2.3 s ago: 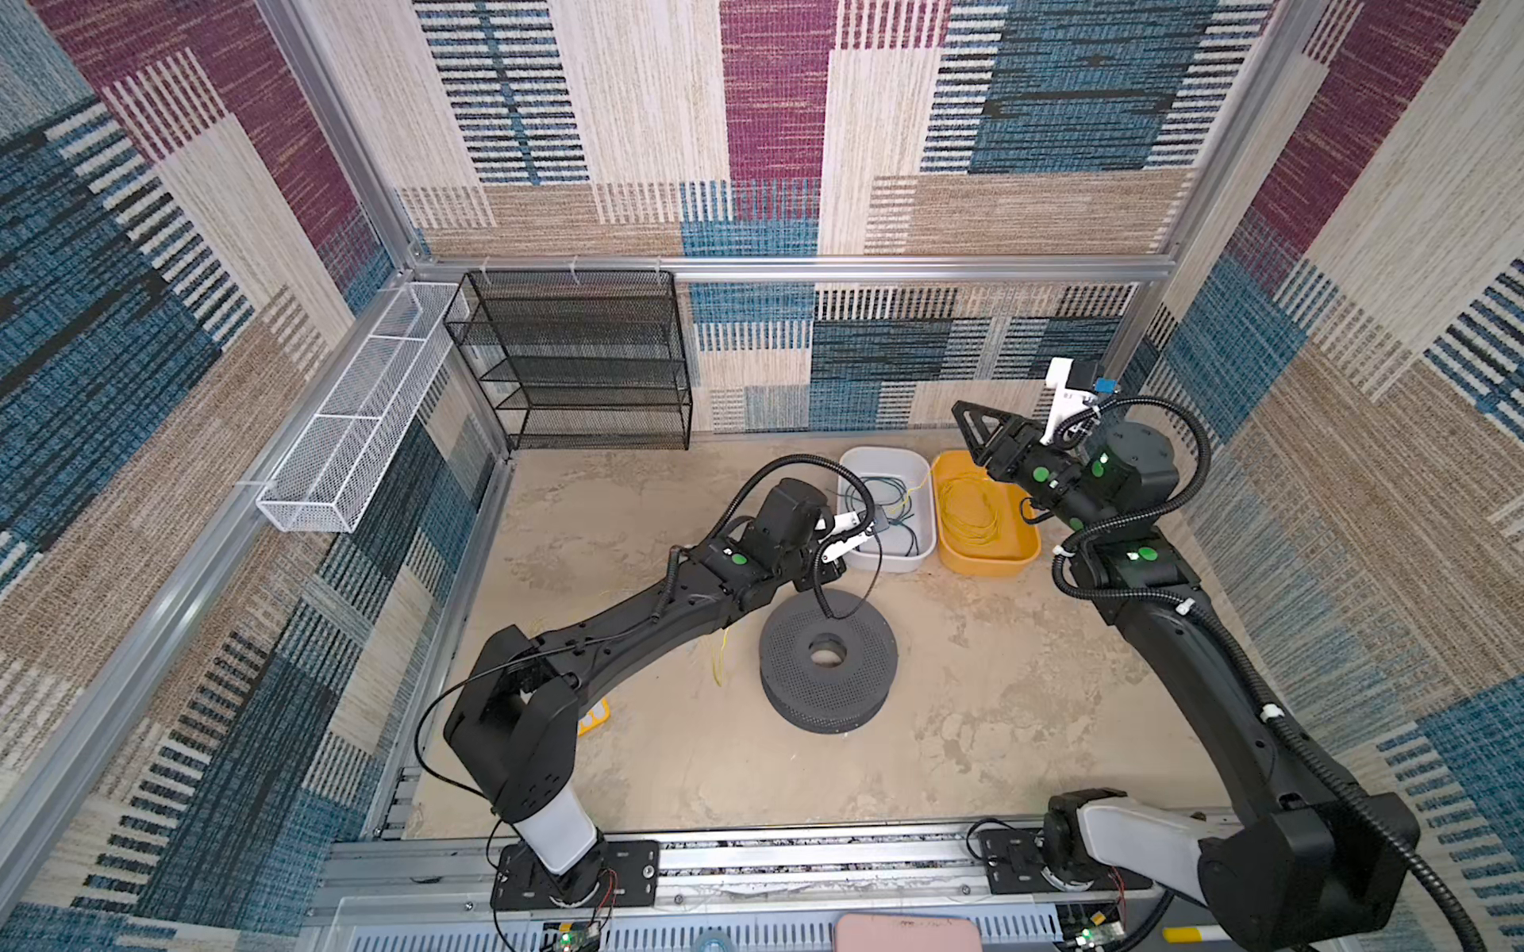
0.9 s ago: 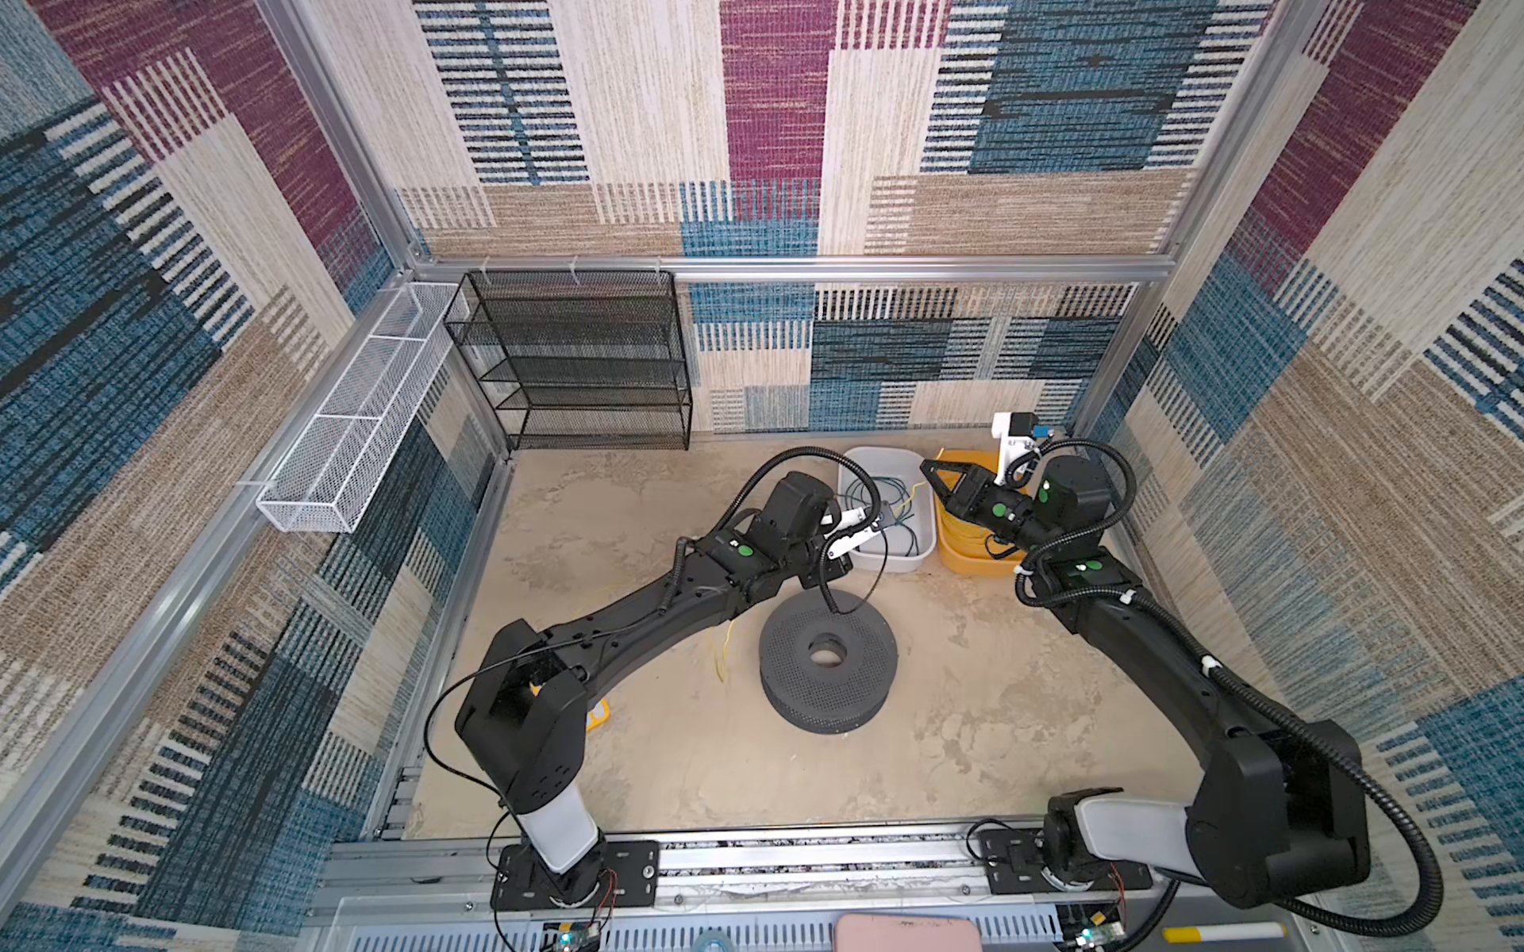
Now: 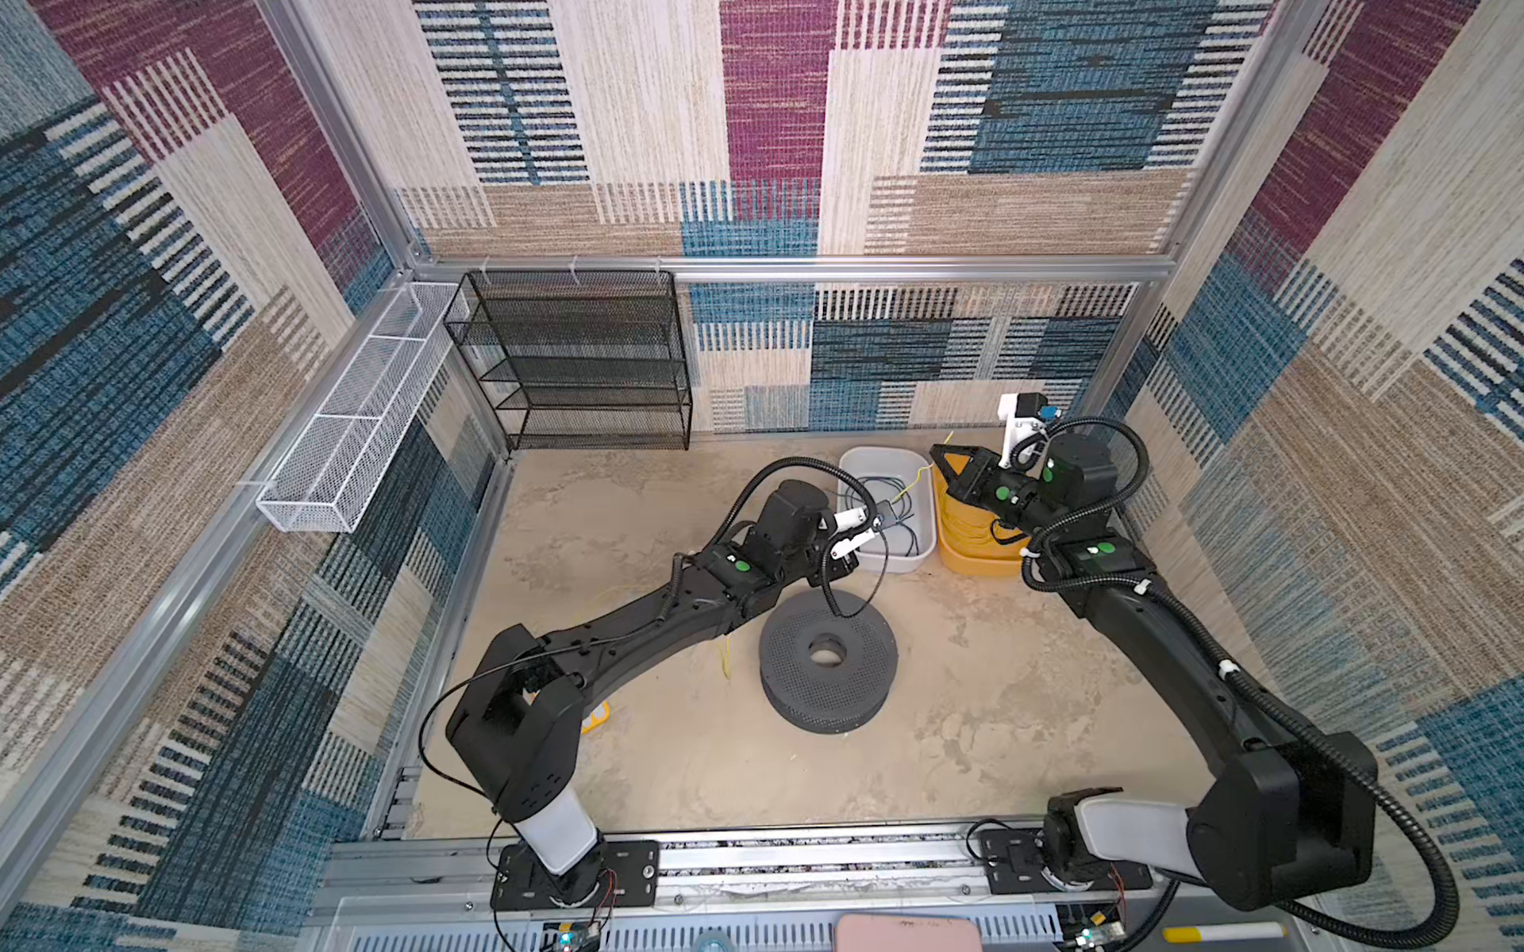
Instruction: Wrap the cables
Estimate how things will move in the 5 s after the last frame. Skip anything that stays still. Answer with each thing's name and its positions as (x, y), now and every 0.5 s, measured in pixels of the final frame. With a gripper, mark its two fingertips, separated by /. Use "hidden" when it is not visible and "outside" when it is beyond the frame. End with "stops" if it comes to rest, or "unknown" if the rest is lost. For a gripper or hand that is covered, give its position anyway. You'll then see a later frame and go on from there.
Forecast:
long yellow cable: (822, 524) (822, 524) (822, 519) (832, 519) (838, 514) (850, 497) (813, 504) (800, 494) (817, 447) (853, 427) (884, 394)
robot's left gripper: (848, 527)/(848, 529) (848, 524)/(849, 526) (844, 531)/(844, 533) (871, 525)/(872, 526) (874, 526)/(875, 528) (818, 465)/(858, 536) (740, 562)/(787, 615) (771, 582)/(772, 583) (801, 494)/(803, 495) (830, 472)/(831, 473) (839, 470)/(840, 471)
robot's right gripper: (937, 446)/(939, 446) (947, 448)/(949, 449) (963, 411)/(986, 415) (925, 493)/(942, 495) (903, 491)/(904, 491) (921, 445)/(922, 445) (922, 431)/(923, 431) (928, 430)/(929, 431) (917, 453)/(936, 455) (913, 453)/(933, 444) (851, 449)/(861, 452)

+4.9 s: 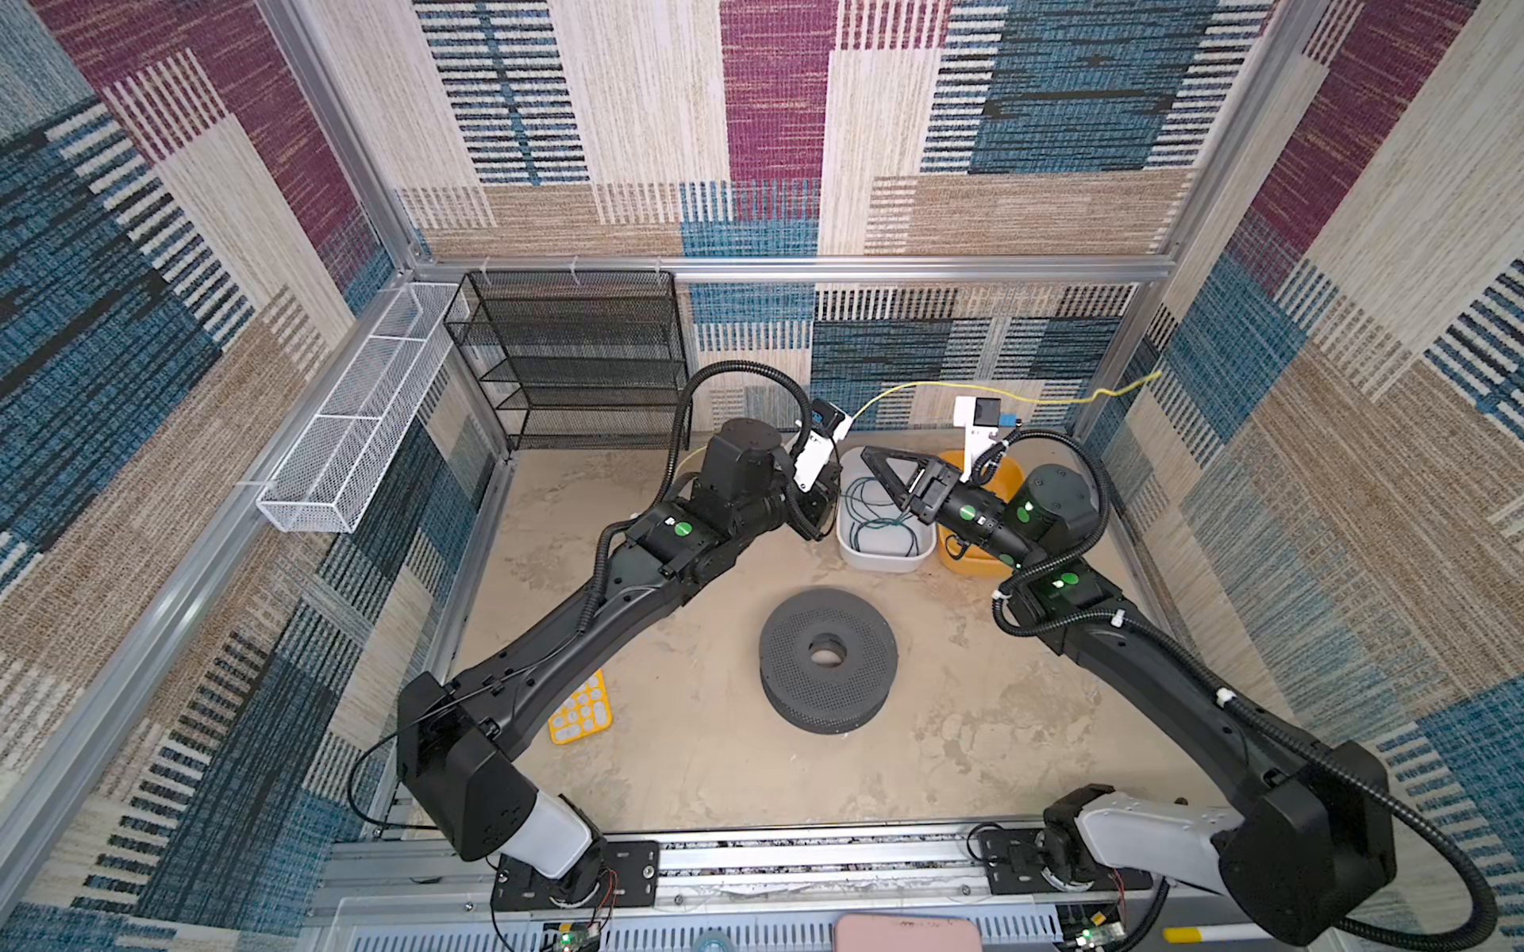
long yellow cable: (886, 393) (878, 401) (884, 399) (895, 395) (905, 390) (883, 414) (860, 450) (839, 505) (833, 483) (833, 452) (853, 483)
robot's left gripper: (839, 469)/(840, 470) (841, 478)/(843, 479) (829, 477)/(845, 490) (671, 423)/(734, 451) (709, 451)/(756, 482) (724, 482)/(726, 483) (698, 508)/(700, 509) (712, 547)/(713, 548) (767, 529)/(767, 529) (809, 507)/(810, 508) (830, 533)/(832, 533)
robot's right gripper: (865, 452)/(876, 455) (829, 445)/(833, 447) (832, 444)/(833, 444) (845, 442)/(846, 442) (849, 449)/(850, 449) (871, 442)/(872, 442) (958, 365)/(959, 366) (972, 363)/(972, 364) (964, 388)/(976, 404) (861, 472)/(872, 487) (820, 475)/(822, 484)

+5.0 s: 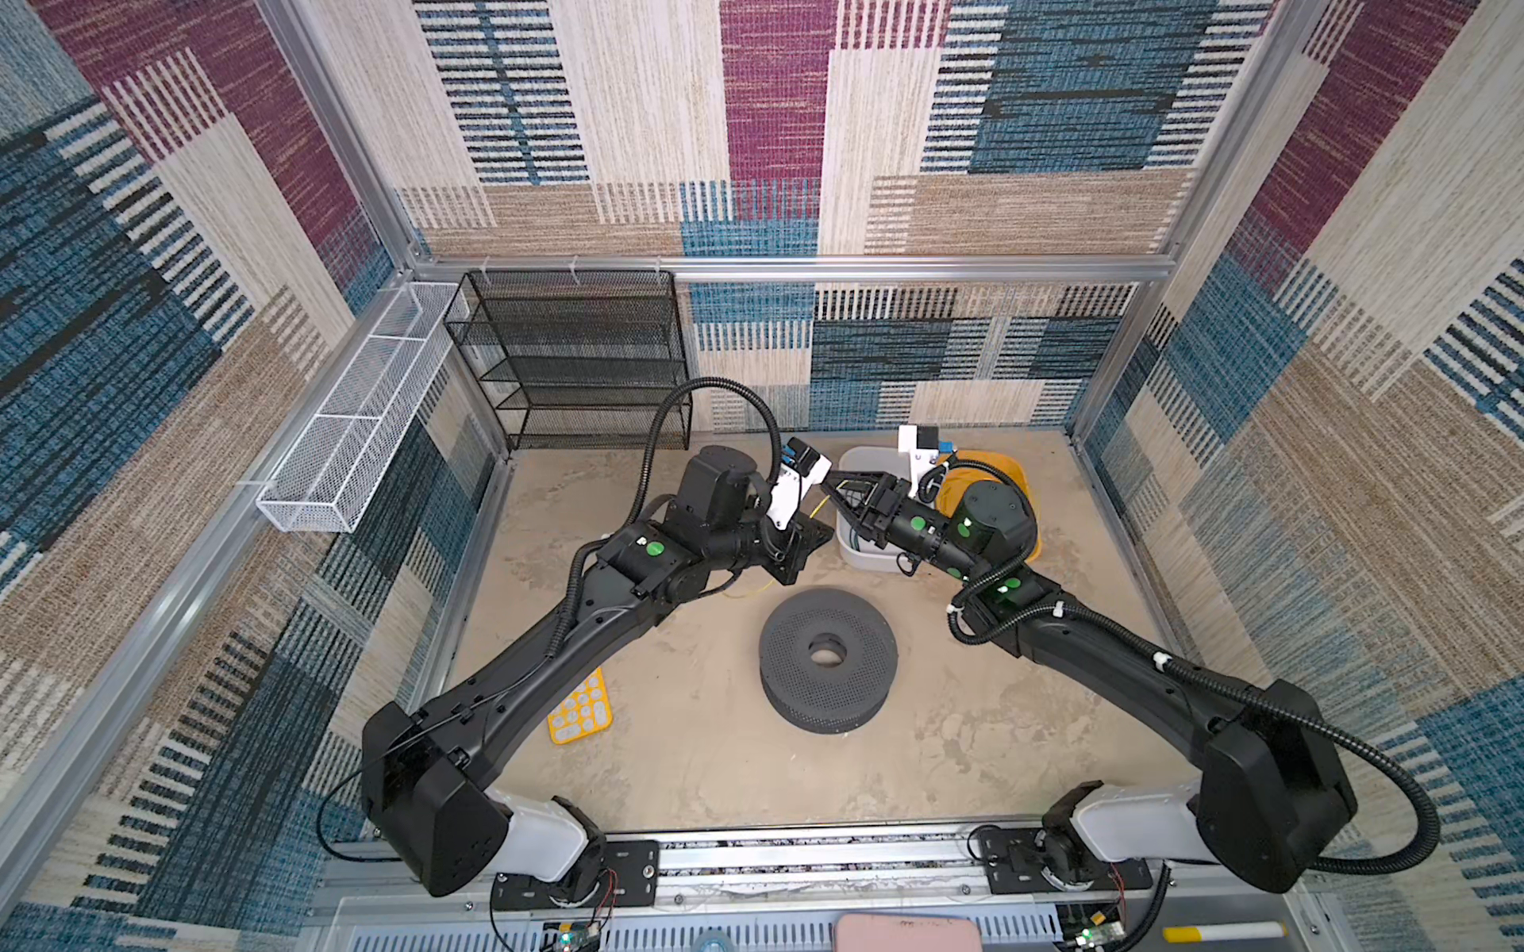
long yellow cable: (853, 483) (857, 481) (853, 491) (822, 525) (826, 533) (826, 535) (826, 536) (822, 539) (822, 527) (827, 534) (831, 541)
robot's left gripper: (830, 533)/(832, 533) (828, 538)/(829, 539) (788, 529)/(819, 554) (653, 529)/(706, 536) (667, 481)/(700, 475) (696, 476)/(705, 473) (699, 487)/(713, 485) (674, 465)/(675, 464) (658, 462)/(659, 461) (656, 441)/(657, 441) (667, 428)/(667, 427)
robot's right gripper: (820, 475)/(822, 484) (834, 483)/(834, 483) (857, 466)/(857, 467) (868, 460)/(869, 461) (865, 471)/(865, 471) (863, 476)/(863, 476) (865, 474)/(865, 475) (890, 479)/(891, 479) (909, 524)/(910, 525) (913, 550)/(932, 569) (931, 518)/(948, 527)

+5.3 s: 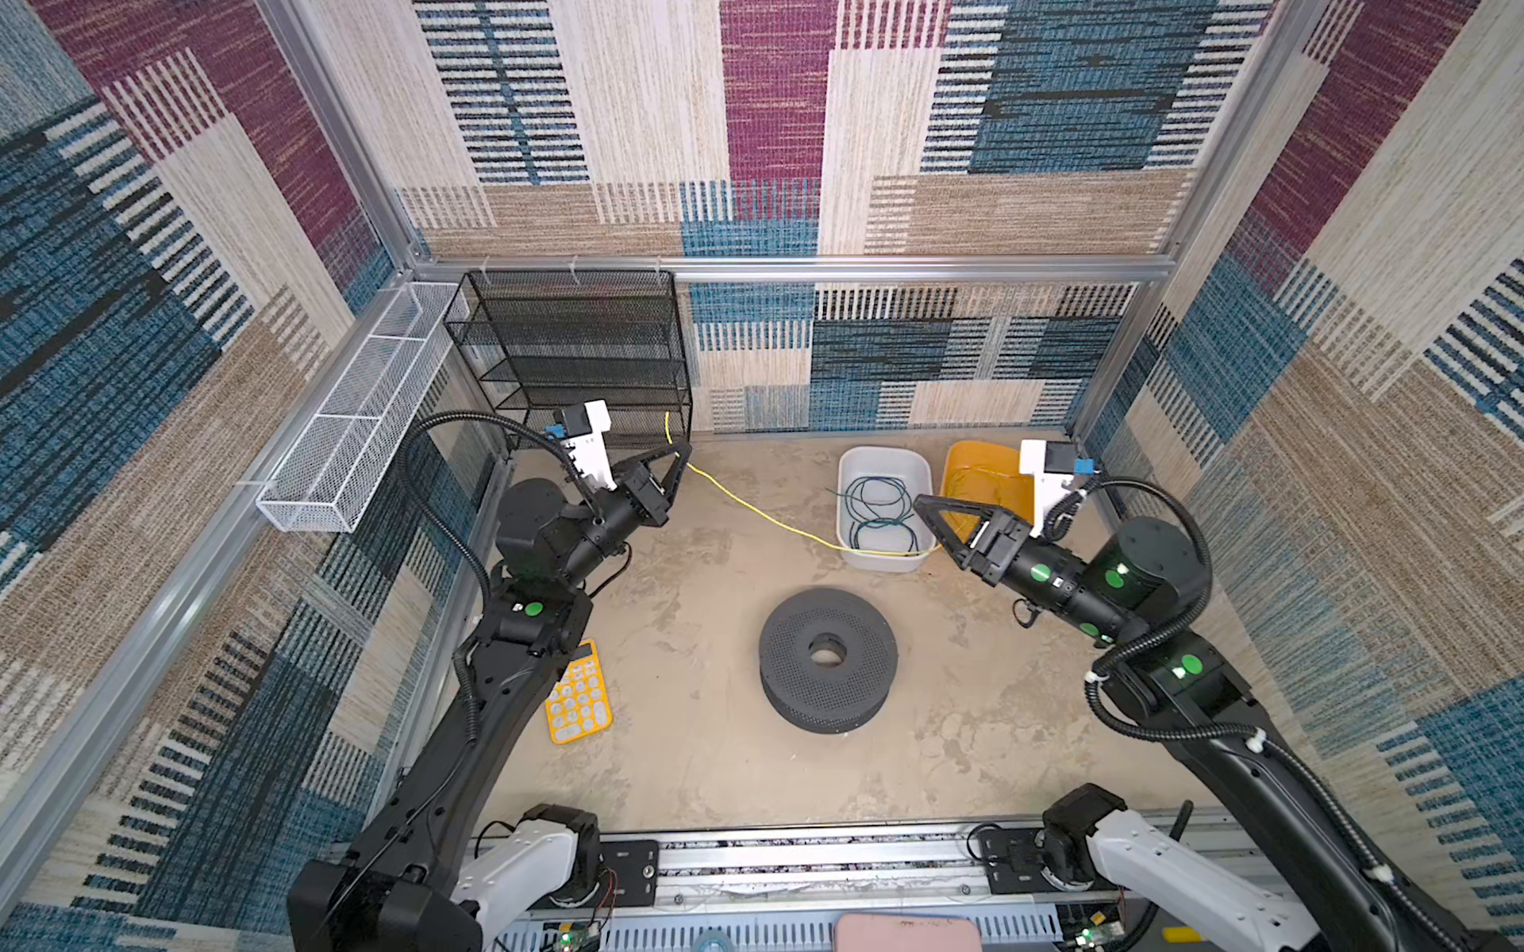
long yellow cable: (833, 545) (833, 538) (840, 532) (850, 528) (857, 528) (857, 528) (857, 528) (886, 559) (886, 559) (941, 595) (1041, 634)
robot's left gripper: (686, 444)/(687, 444) (700, 457)/(701, 457) (699, 449)/(700, 449) (702, 452)/(703, 452) (698, 456)/(699, 457) (699, 457)/(700, 457) (702, 458)/(703, 458) (723, 476)/(724, 477) (723, 475)/(724, 476) (689, 485)/(719, 491) (700, 618)/(728, 607)
robot's right gripper: (914, 503)/(926, 507) (783, 522)/(786, 543) (746, 475)/(741, 512) (722, 470)/(720, 488) (722, 465)/(719, 478) (719, 458)/(717, 470) (720, 461)/(718, 472) (739, 483)/(739, 490) (737, 485)/(737, 486) (772, 515)/(772, 517) (857, 576)/(858, 577)

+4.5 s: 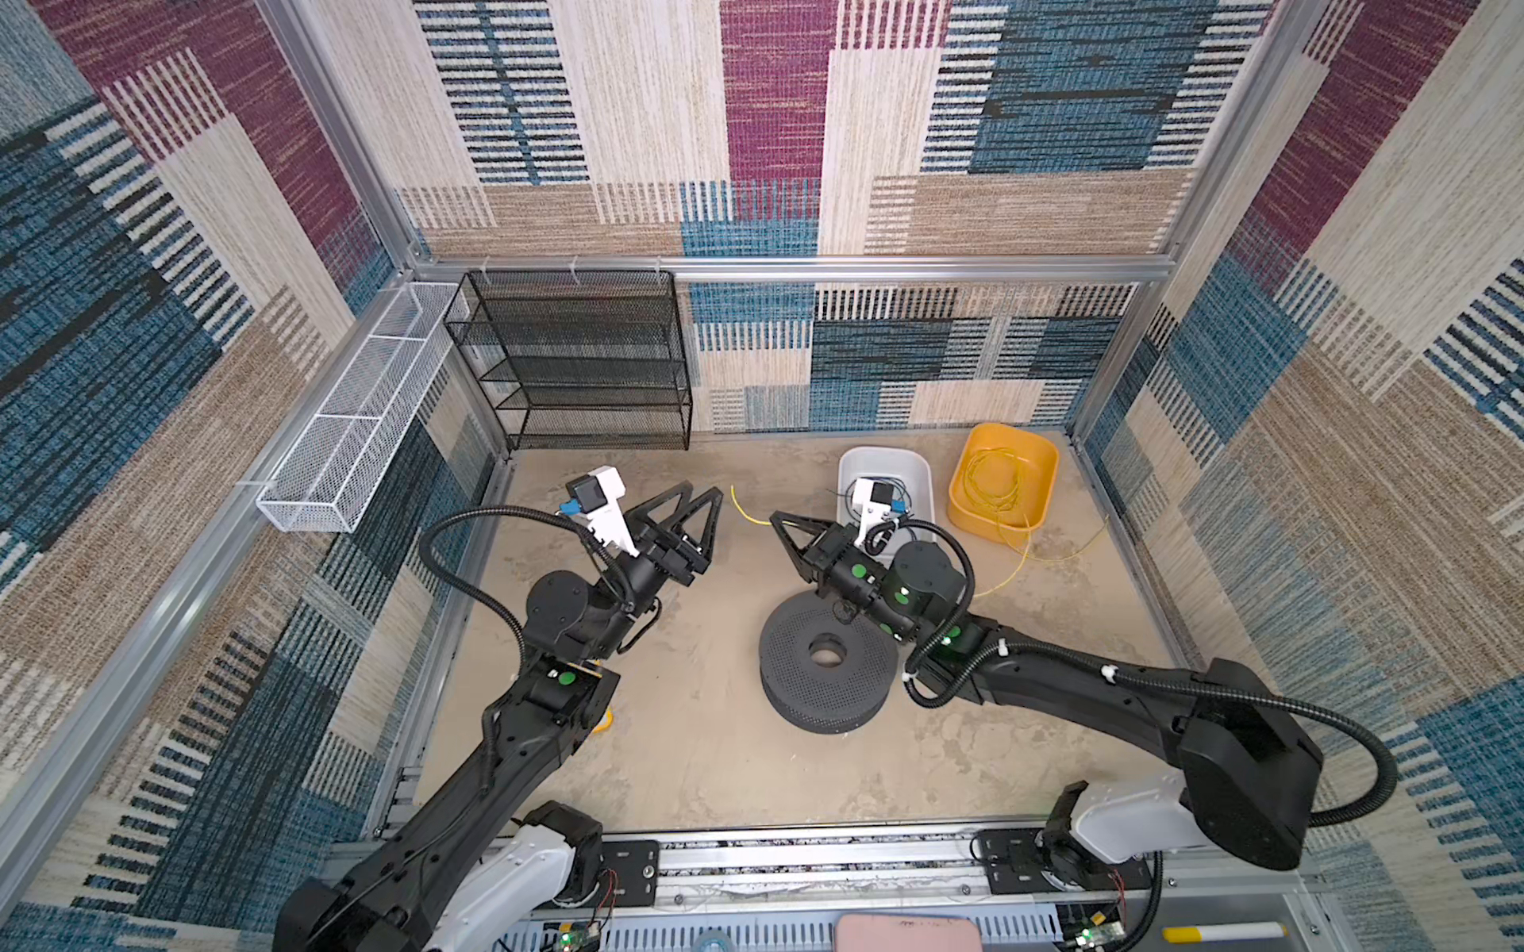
long yellow cable: (941, 595) (1041, 634) (1099, 655) (1115, 658) (1124, 657) (1133, 646) (1141, 635) stops
dark gray spool: (826, 659) (826, 659) (826, 659) (816, 641) (800, 612) (790, 615) (781, 618) (778, 624) (776, 633) (779, 633) (787, 606)
robot's left gripper: (689, 485)/(719, 491) (700, 618)/(728, 607) (753, 659)/(781, 651) (778, 652)/(789, 648) (782, 594)/(783, 594) (790, 604)/(792, 604) (798, 607)/(805, 608) (785, 609)/(806, 614) (792, 616)/(806, 620) (801, 614)/(804, 615) (823, 575)/(825, 575)
robot's right gripper: (772, 515)/(772, 517) (857, 576)/(858, 577) (897, 608)/(898, 609) (901, 608)/(903, 609) (907, 599)/(909, 600) (904, 567)/(906, 567) (919, 562)/(921, 562) (909, 565)/(911, 565) (911, 563)/(913, 563) (911, 563)/(912, 564) (923, 554)/(925, 555)

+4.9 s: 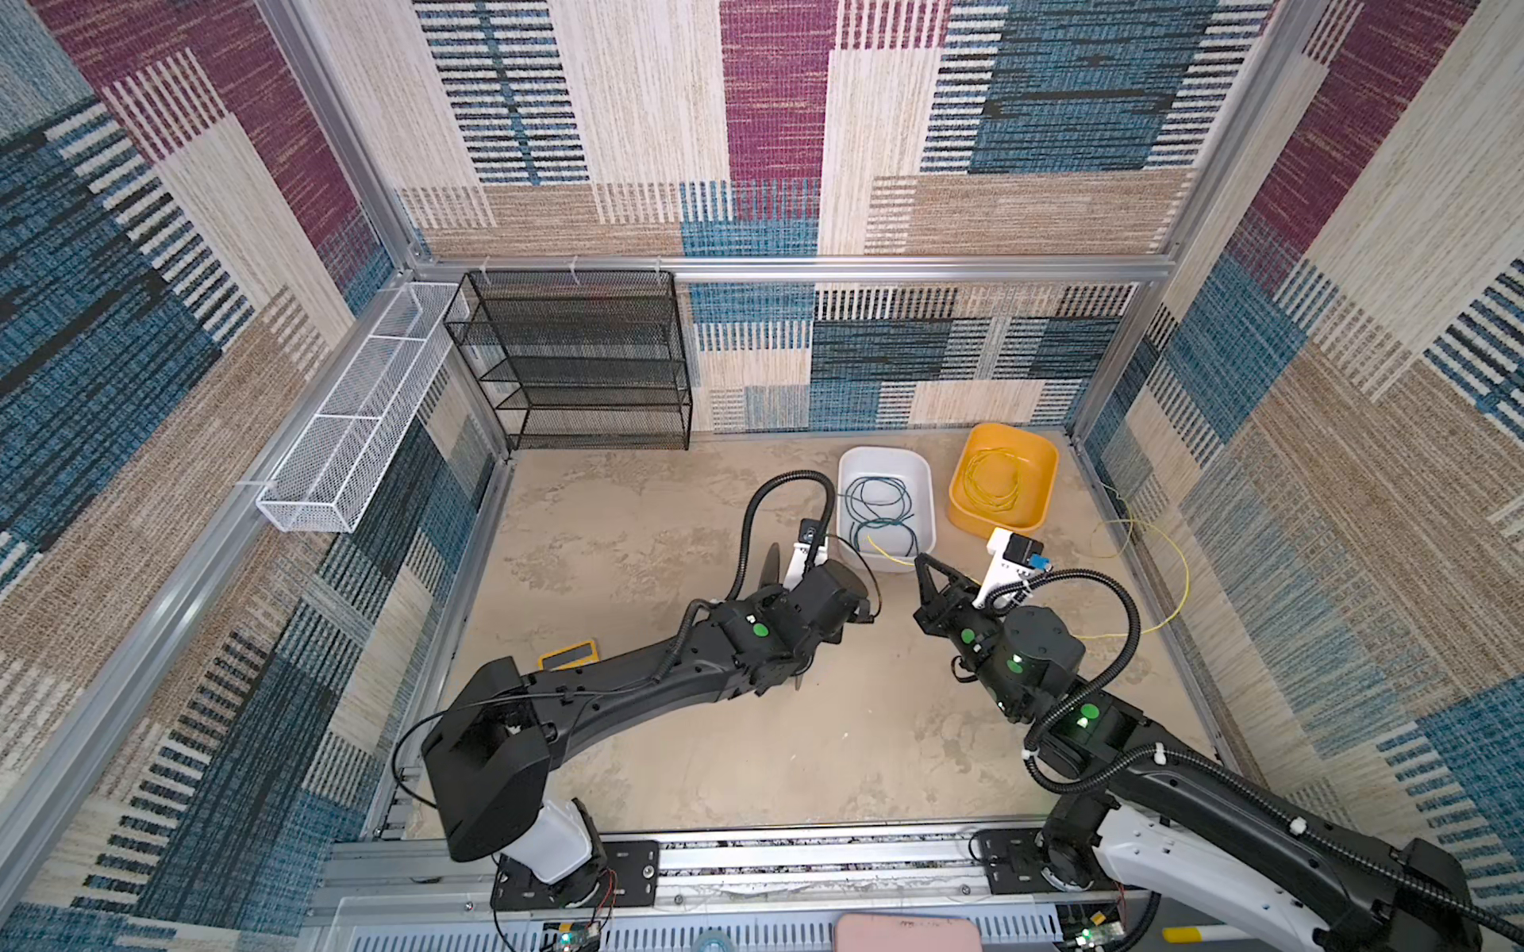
long yellow cable: (1143, 631) (1148, 624) (1134, 621) (1055, 595) (1026, 556) (1010, 515) (1008, 501) (1019, 497) (1019, 486) (995, 462) (995, 459)
dark gray spool: (786, 614) (791, 583) (788, 581) (788, 587) (789, 599) stops
robot's left gripper: (813, 586)/(815, 587) (814, 552)/(816, 552) (809, 532)/(852, 538) (736, 591)/(776, 598) (759, 600)/(772, 603) (770, 593)/(774, 594) (769, 590)/(774, 592) (773, 584)/(780, 588) (773, 581)/(784, 590) stops
robot's right gripper: (918, 558)/(920, 559) (924, 549)/(926, 550) (913, 548)/(915, 549) (874, 546)/(876, 546) (854, 529)/(856, 528) (836, 532)/(838, 531) (808, 529)/(810, 528) (837, 522)/(839, 521) (842, 539)/(844, 538) (824, 534)/(826, 533) (817, 540)/(818, 539)

